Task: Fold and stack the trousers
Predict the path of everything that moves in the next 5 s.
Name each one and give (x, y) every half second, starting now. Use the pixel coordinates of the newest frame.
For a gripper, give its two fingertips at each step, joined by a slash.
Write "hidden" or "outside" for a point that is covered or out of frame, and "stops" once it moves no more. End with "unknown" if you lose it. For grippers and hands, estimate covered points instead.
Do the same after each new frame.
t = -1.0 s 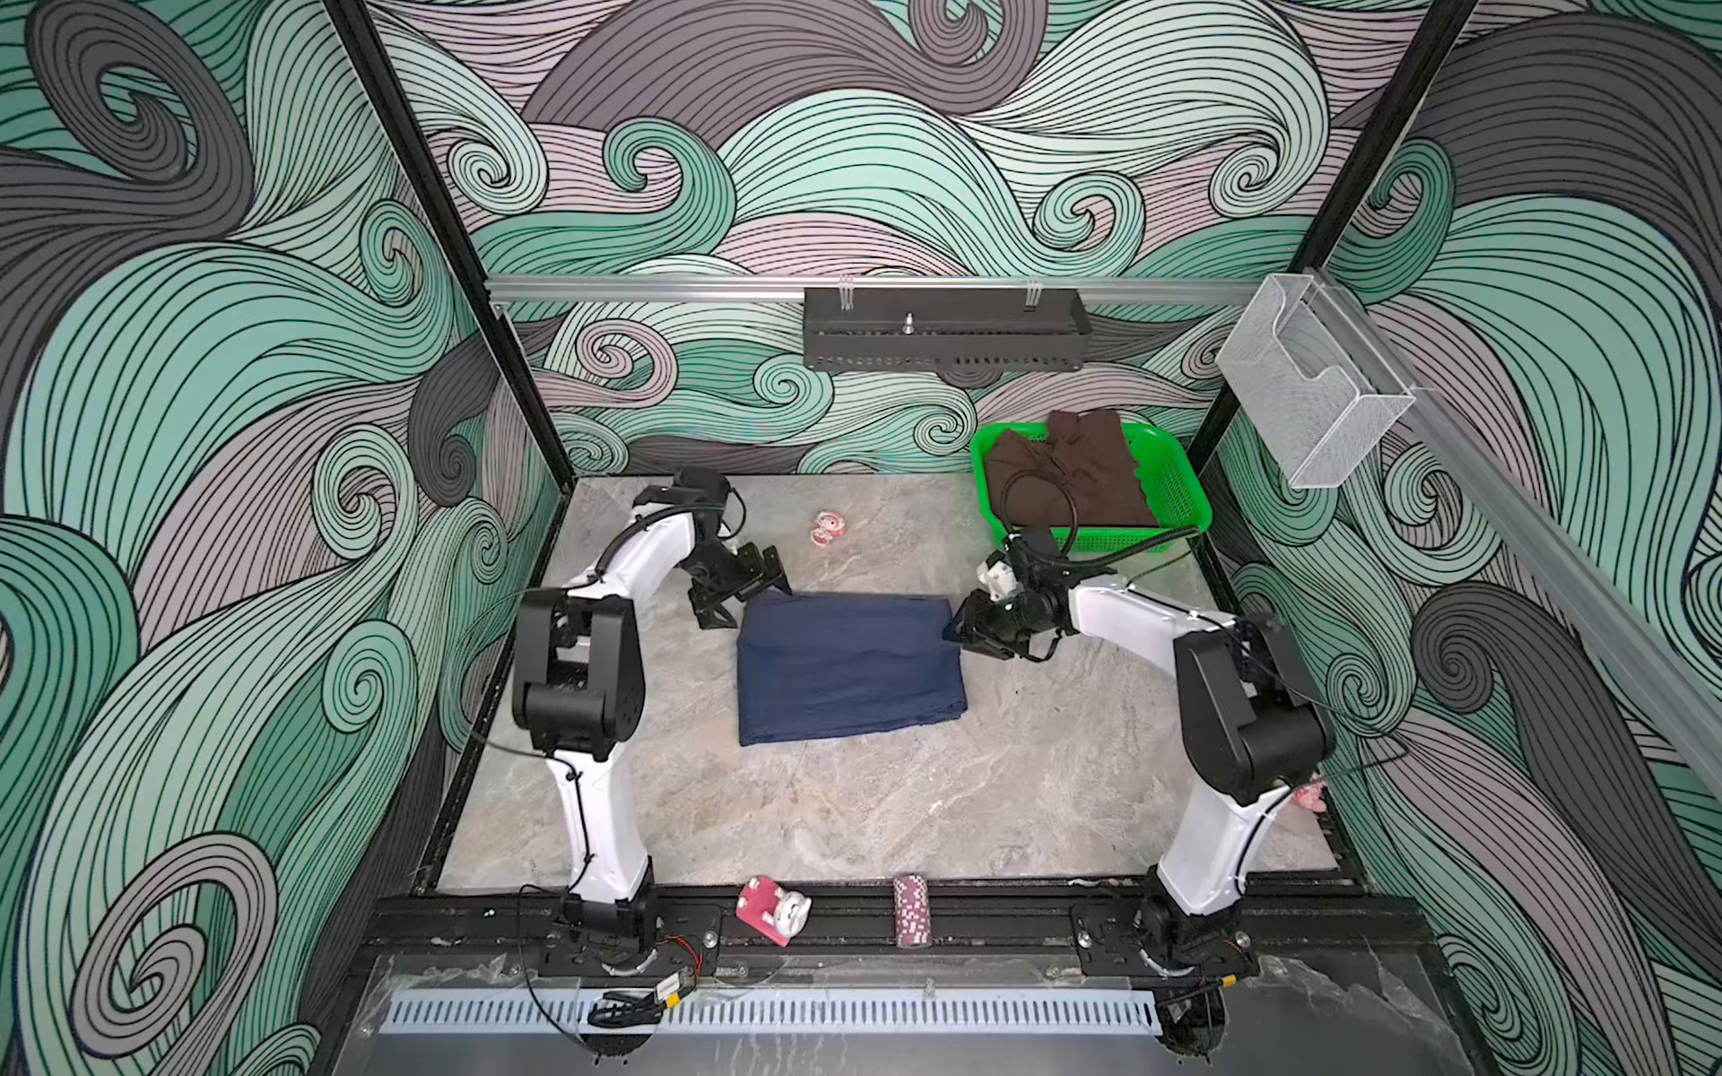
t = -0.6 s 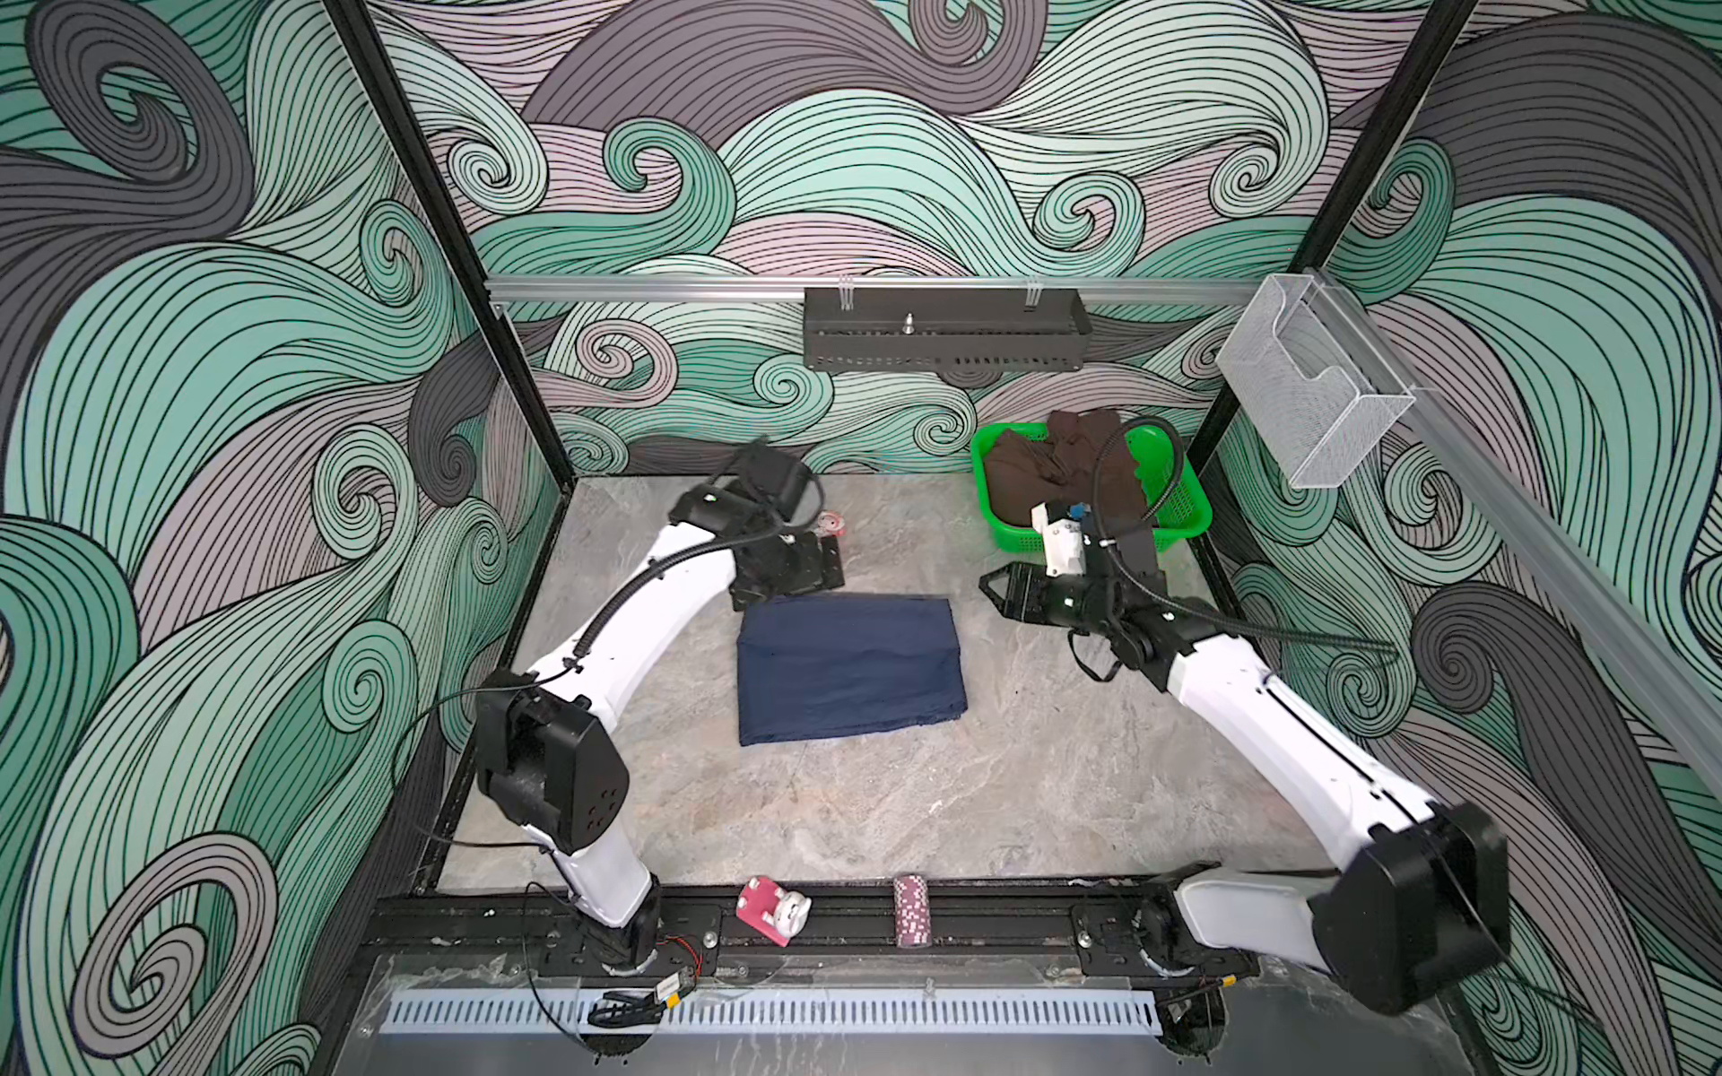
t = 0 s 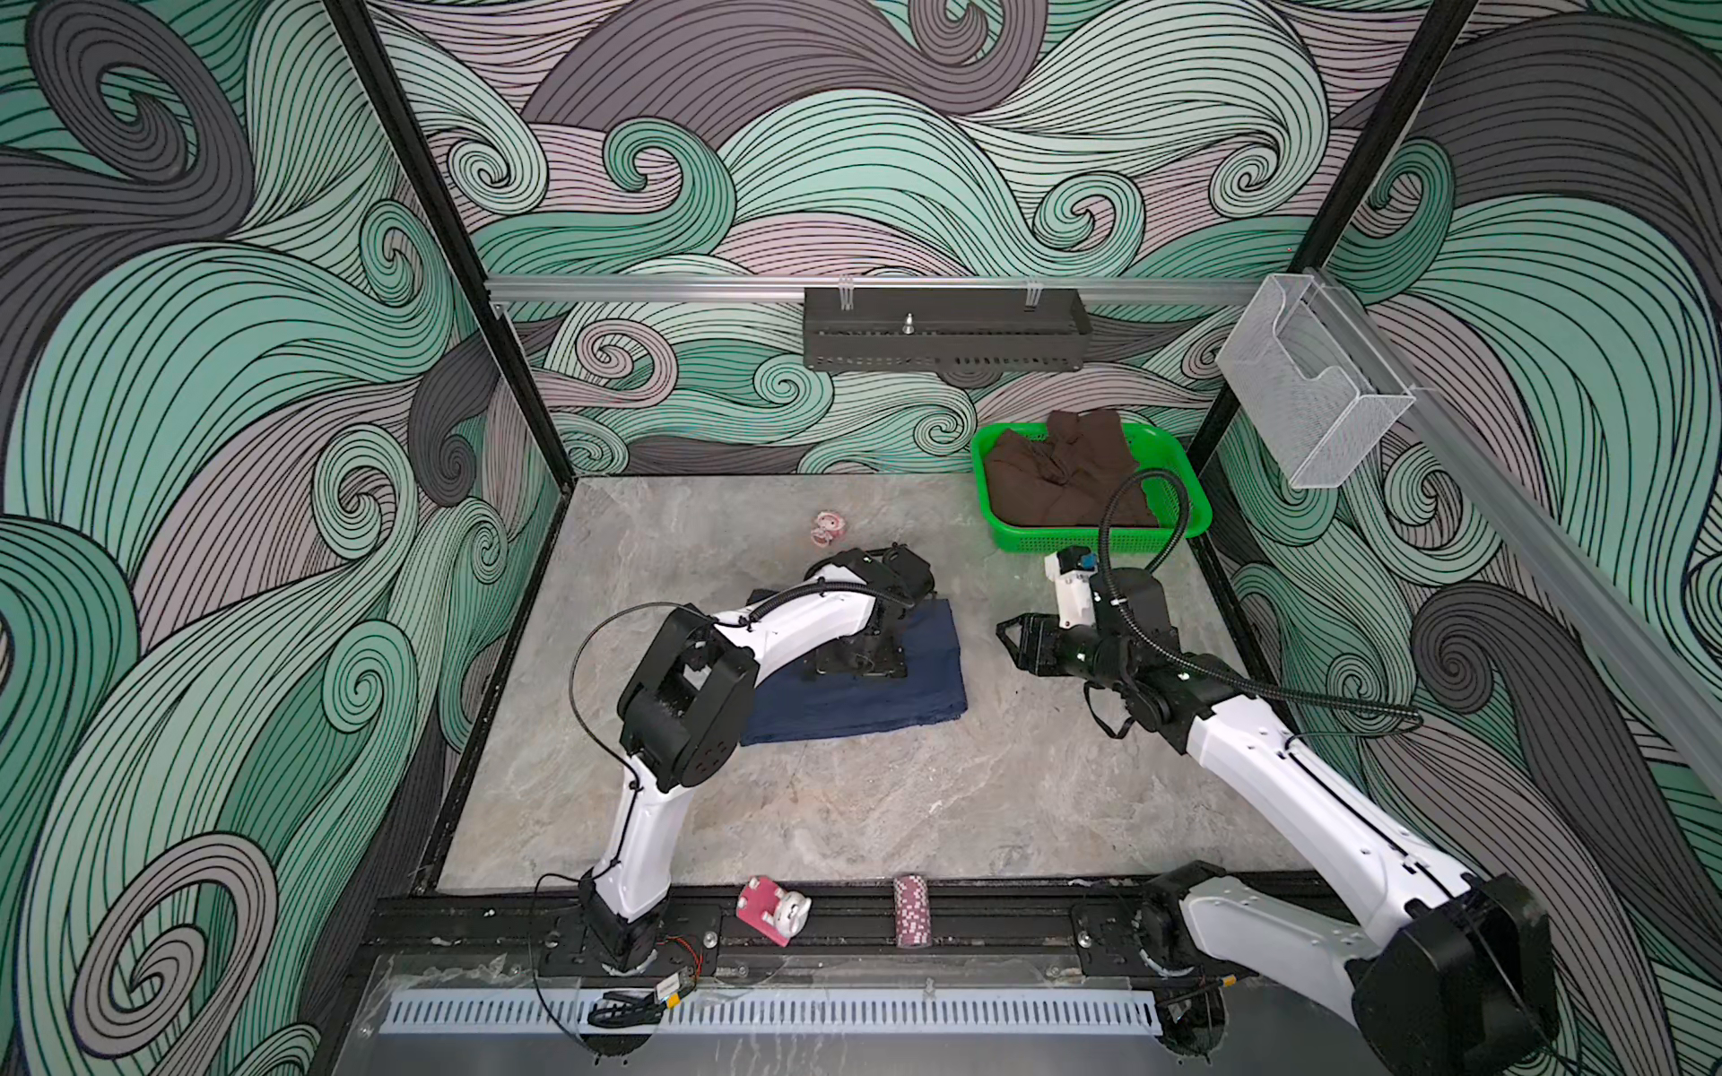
folded navy trousers: (850, 664) (796, 649) (749, 625) (722, 592) (693, 566) (687, 561) (686, 560) (667, 525) stops
left gripper: (899, 672)/(845, 672) (822, 657)/(778, 659) (757, 625)/(722, 628) (721, 588)/(691, 593) (690, 562)/(665, 573) (693, 562)/(665, 575) (722, 592)/(675, 632) (738, 553)/(687, 592) (732, 538)/(686, 588) (679, 518)/(694, 554) (633, 627)/(659, 657)
right gripper: (1012, 659)/(998, 629) (1004, 661)/(992, 633) (994, 646)/(984, 619) (982, 619)/(972, 594) (972, 600)/(964, 576) (962, 586)/(954, 565) (958, 584)/(948, 562) (958, 586)/(949, 564) (970, 584)/(962, 562) (1049, 634)/(1054, 600) (1107, 708)/(1120, 673)

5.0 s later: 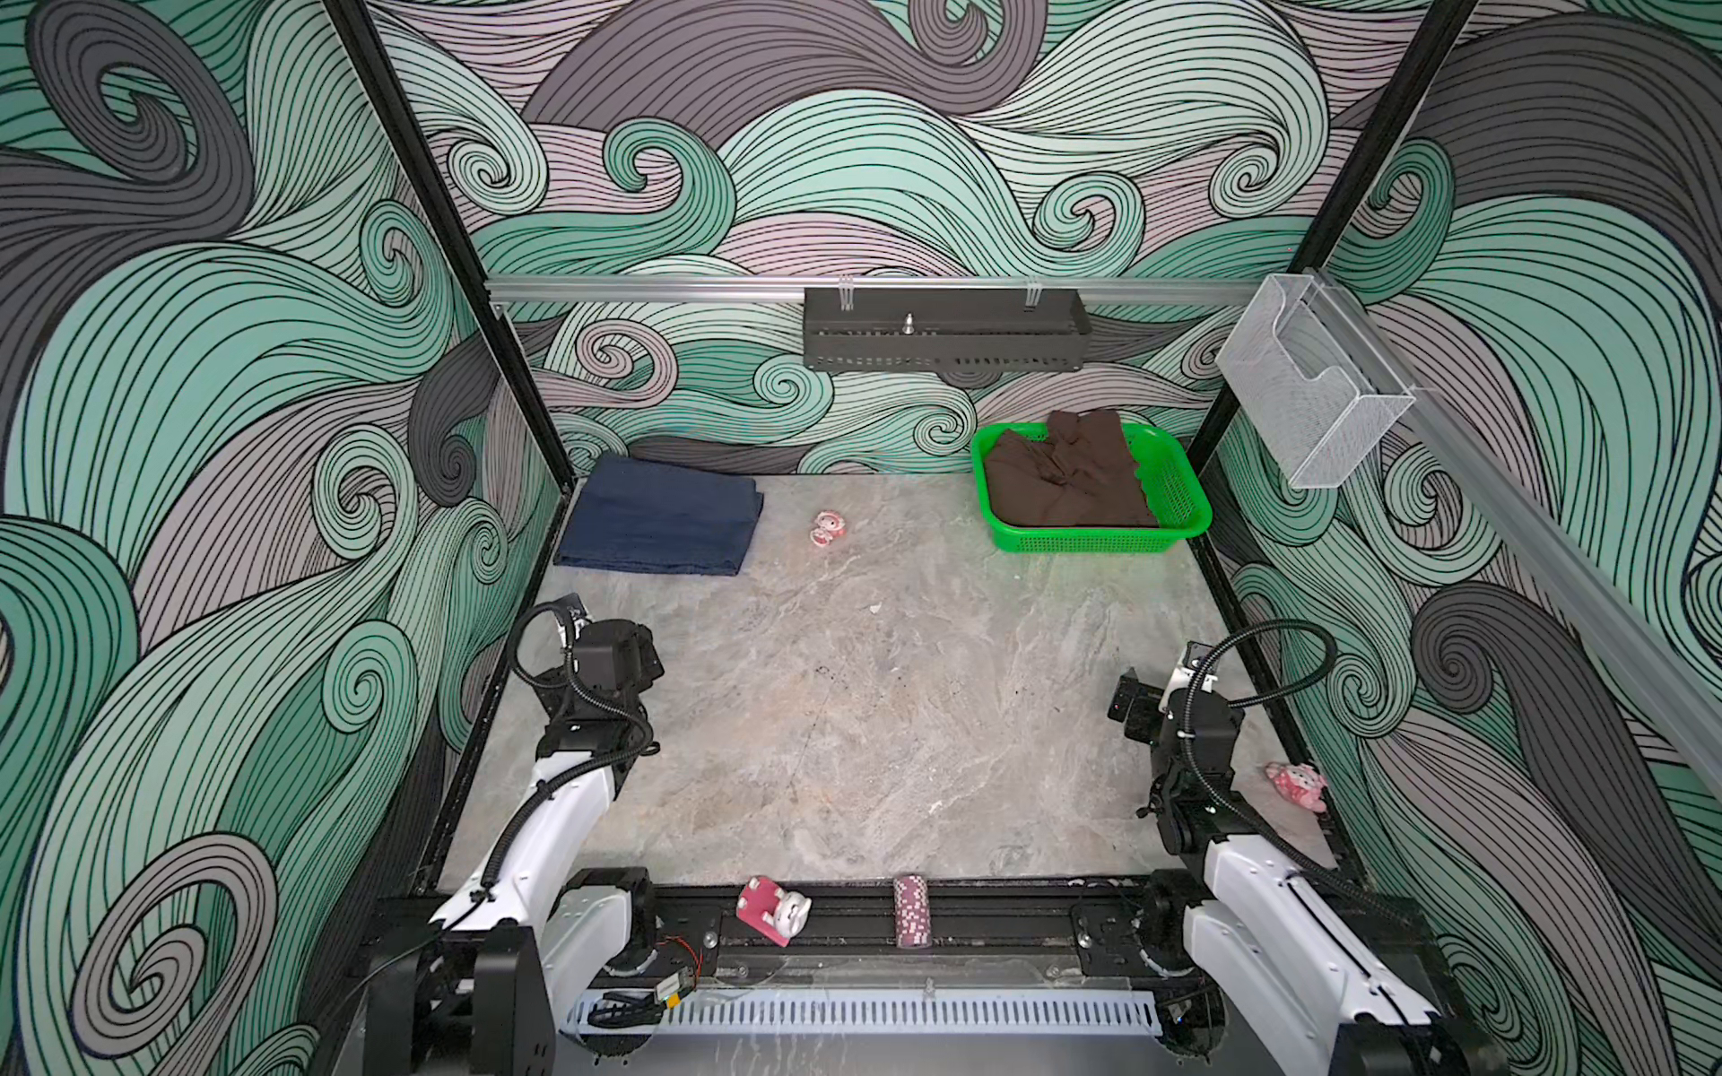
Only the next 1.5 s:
left gripper: (630, 635)/(656, 664) (638, 625)/(660, 654) (658, 618)/(675, 652) (681, 624)/(692, 662)
right gripper: (1111, 713)/(1125, 678) (1091, 674)/(1103, 641) (1070, 654)/(1078, 621) (1063, 654)/(1071, 619)

